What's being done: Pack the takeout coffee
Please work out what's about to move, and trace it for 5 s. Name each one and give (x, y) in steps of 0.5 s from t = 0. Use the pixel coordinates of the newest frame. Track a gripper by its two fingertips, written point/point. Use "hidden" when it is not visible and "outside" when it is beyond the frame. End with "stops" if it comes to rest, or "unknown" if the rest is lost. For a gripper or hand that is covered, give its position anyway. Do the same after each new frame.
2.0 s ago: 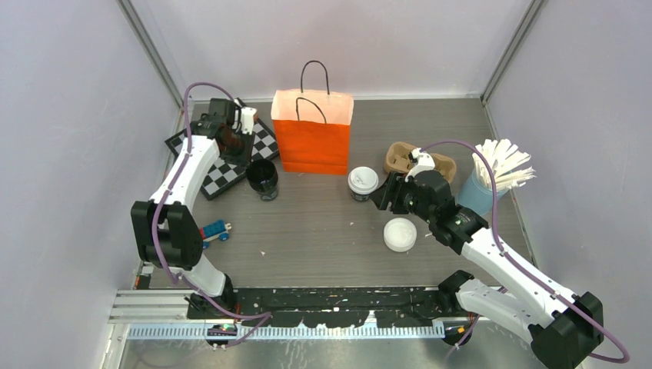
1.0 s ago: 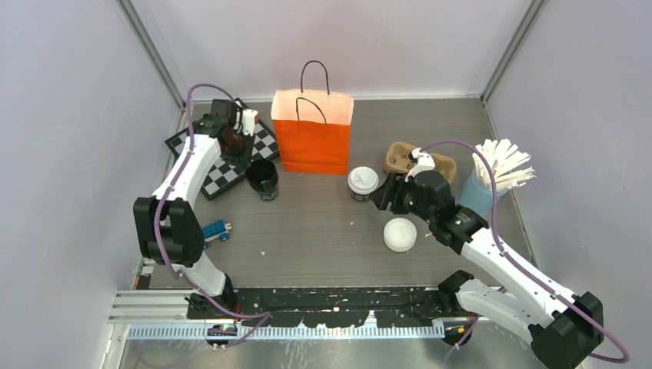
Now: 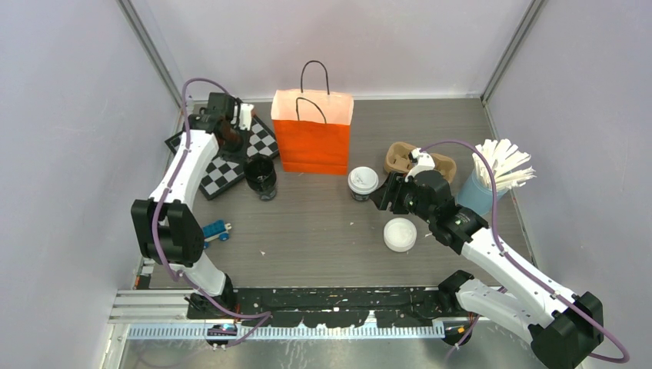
dark coffee cup: (259, 171) (254, 159) (274, 182) (301, 227) (313, 240) stops
robot's left gripper: (245, 163)/(245, 163) (239, 153)/(239, 153) (249, 161)/(249, 161) (293, 226)/(293, 226) (299, 229)/(300, 230) (298, 227)/(308, 231) (280, 209)/(306, 224) (282, 210)/(304, 228) (287, 216)/(307, 236) stops
robot's right gripper: (371, 195)/(387, 196) (371, 195)/(387, 196) (377, 200)/(392, 203) (410, 213)/(424, 219) (406, 223)/(415, 226) (410, 224)/(419, 226) (416, 224)/(416, 224) (416, 216)/(419, 217) (409, 224)/(416, 225) stops

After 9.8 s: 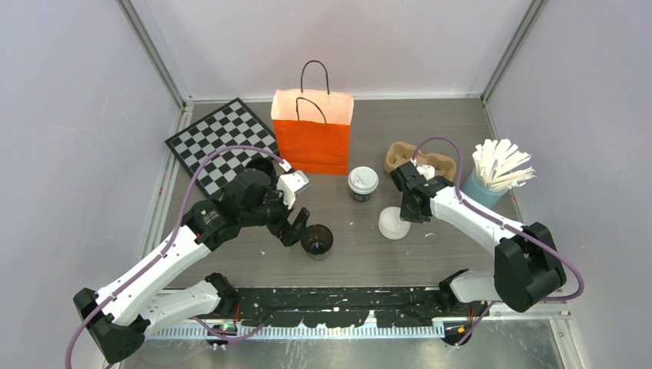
white cup lid: (394, 222) (395, 221) (395, 221) (395, 220) (395, 220) (395, 218) (388, 218) (367, 223) (346, 228) (338, 222) (330, 216)
robot's left gripper: (292, 211)/(309, 233) (292, 211)/(308, 233) (290, 208)/(309, 233) (294, 201)/(313, 226) (292, 204)/(310, 229) (292, 205)/(310, 230) (296, 202)/(313, 228) (329, 208)/(331, 237) (336, 224)/(331, 246) (338, 230)/(333, 246) (331, 229)/(331, 230)
robot's right gripper: (412, 220)/(413, 220) (413, 217)/(414, 218) (414, 216)/(414, 216) (410, 210)/(420, 211) (409, 216)/(417, 218) (413, 216)/(413, 216) (414, 211)/(414, 211) (378, 219)/(378, 219) (361, 224)/(361, 224) (354, 225)/(354, 225) (351, 210)/(367, 211)

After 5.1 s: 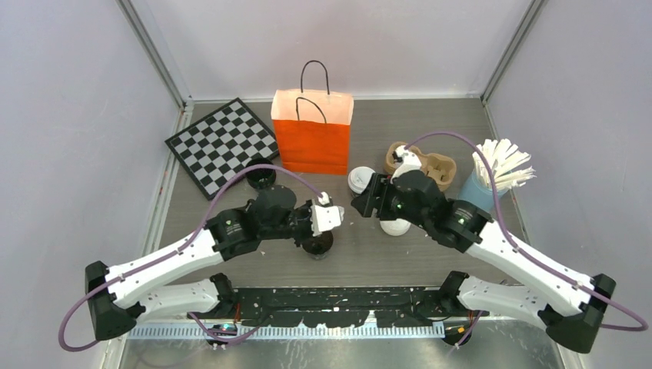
white cup lid: (329, 215) (317, 204) (312, 202) (311, 206) (313, 209) (312, 209) (322, 208) (333, 222) stops
robot's left gripper: (329, 226)/(329, 227) (314, 205)/(315, 206) (315, 205)/(316, 206) (313, 208)/(314, 209) (315, 210)/(316, 211) (312, 212)/(318, 215) (283, 190)/(310, 202) (256, 192)/(282, 190) (264, 211)/(282, 207) (266, 213)/(283, 211) (268, 215)/(284, 214)
robot's right gripper: (353, 203)/(372, 203) (334, 215)/(350, 190) (313, 232)/(324, 198) (315, 225)/(329, 191) (311, 229)/(324, 195) (313, 226)/(322, 200) (324, 225)/(338, 206) (329, 229)/(346, 221) (353, 222)/(362, 221) (347, 219)/(354, 219) (352, 218)/(352, 218)

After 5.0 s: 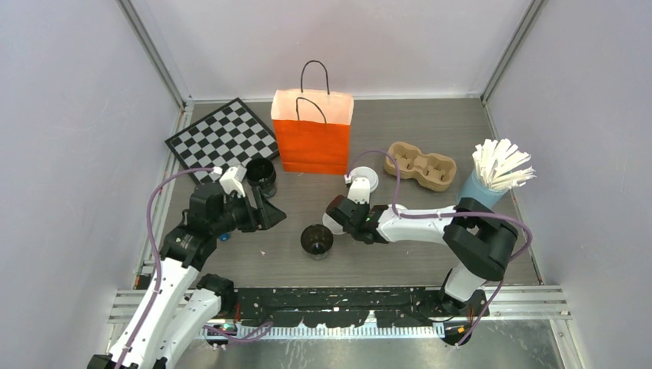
white cup lid: (337, 221) (330, 214) (324, 207) (317, 200) (315, 200) (315, 203) (319, 201) (319, 215) stops
robot's left gripper: (268, 215)/(284, 214) (275, 199)/(288, 199) (287, 191)/(299, 190) (291, 198)/(302, 199) (296, 200)/(300, 200) (302, 201)/(302, 201) (306, 197)/(306, 197) (311, 214)/(311, 214) stops
robot's right gripper: (352, 218)/(353, 218) (355, 191)/(355, 191) (339, 194)/(339, 194) (334, 195)/(334, 195) (331, 195)/(331, 195) (323, 193)/(343, 188) (332, 238)/(345, 206) (319, 232)/(331, 200) (315, 230)/(328, 197) (312, 233)/(323, 199) (311, 231)/(322, 200)

